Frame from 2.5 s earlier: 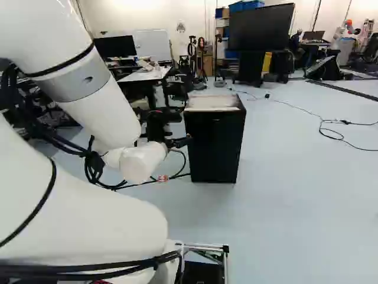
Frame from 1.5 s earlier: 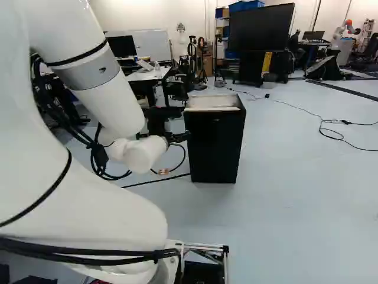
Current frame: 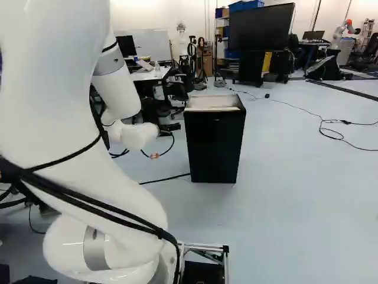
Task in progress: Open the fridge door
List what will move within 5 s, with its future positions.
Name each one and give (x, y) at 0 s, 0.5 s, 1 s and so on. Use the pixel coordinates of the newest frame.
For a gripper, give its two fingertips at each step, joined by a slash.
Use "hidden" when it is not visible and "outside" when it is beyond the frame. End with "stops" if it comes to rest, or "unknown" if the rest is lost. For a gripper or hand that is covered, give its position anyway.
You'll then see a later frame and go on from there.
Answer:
robot's right gripper: (155, 124)/(178, 125) (153, 124)/(175, 126) (156, 124)/(176, 127) (161, 122)/(180, 125) (168, 120)/(185, 124) (172, 115)/(188, 121) (173, 114)/(188, 121) (170, 113)/(185, 121) (173, 111)/(186, 120) (177, 111)/(190, 121) (181, 112)/(193, 122)

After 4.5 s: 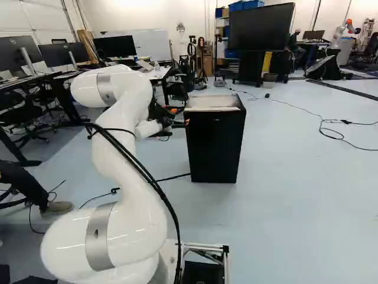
robot's right gripper: (177, 111)/(190, 121) (181, 112)/(193, 122) (183, 113)/(195, 123) (183, 114)/(196, 122) (183, 115)/(196, 121) (184, 115)/(197, 121) (184, 117)/(198, 123) (183, 117)/(196, 123) (183, 116)/(196, 122) (187, 116)/(200, 122) (187, 118)/(200, 124)

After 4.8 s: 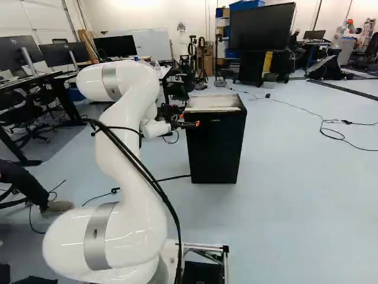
black mini fridge door: (214, 147) (214, 150) (215, 153) (217, 156) (220, 159) (223, 161) (227, 163) (232, 165) (238, 167) (244, 168) (250, 168)
robot's right gripper: (187, 117)/(200, 123) (187, 121)/(200, 128) (189, 127)/(202, 134) (193, 131)/(205, 140) (197, 137)/(209, 146) (204, 143)/(216, 153) (215, 144)/(225, 156) (227, 144)/(235, 158) (239, 145)/(246, 161) (250, 144)/(256, 162) (262, 144)/(267, 162)

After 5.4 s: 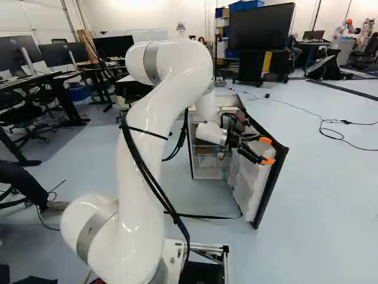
robot's right gripper: (272, 144)/(275, 163) (282, 143)/(284, 164) (272, 143)/(278, 162) (257, 137)/(268, 152) (241, 131)/(256, 143) (234, 130)/(250, 139) (230, 128)/(247, 137) (221, 124)/(240, 133) (207, 122)/(228, 129) (188, 123)/(212, 128) (174, 128)/(199, 131)

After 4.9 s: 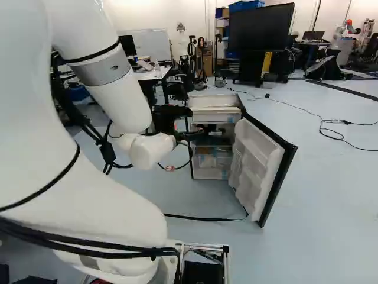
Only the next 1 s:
robot's right gripper: (177, 127)/(201, 130) (167, 133)/(193, 134) (163, 135)/(189, 136)

